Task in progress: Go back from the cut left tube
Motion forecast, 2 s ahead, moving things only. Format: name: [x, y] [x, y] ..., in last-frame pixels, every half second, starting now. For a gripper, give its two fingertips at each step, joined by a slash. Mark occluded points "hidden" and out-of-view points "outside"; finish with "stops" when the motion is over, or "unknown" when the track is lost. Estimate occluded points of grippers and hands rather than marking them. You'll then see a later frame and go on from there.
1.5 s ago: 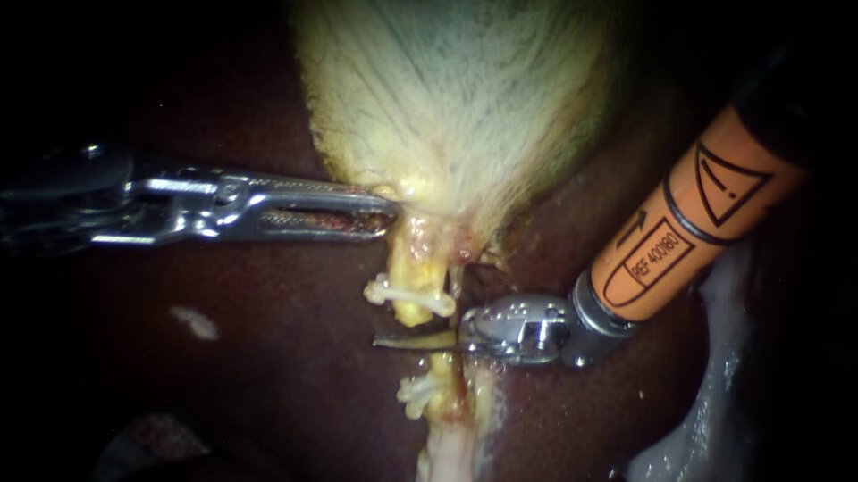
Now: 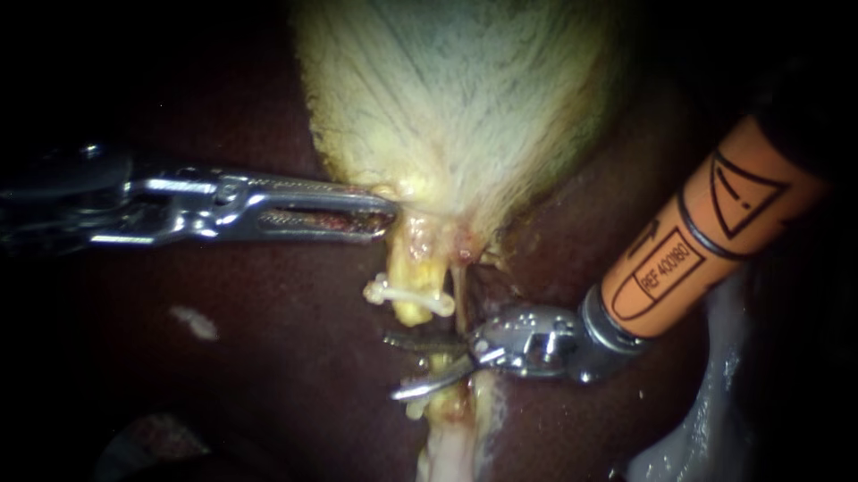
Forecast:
left gripper: [398, 208]/[389, 229] [399, 208]/[389, 229] [399, 208]/[390, 229] [407, 211]/[398, 233] [432, 236]/[422, 258]
right gripper: [383, 337]/[393, 396] [447, 312]/[462, 378] [511, 287]/[531, 360] [533, 270]/[553, 346] [542, 265]/[563, 340]

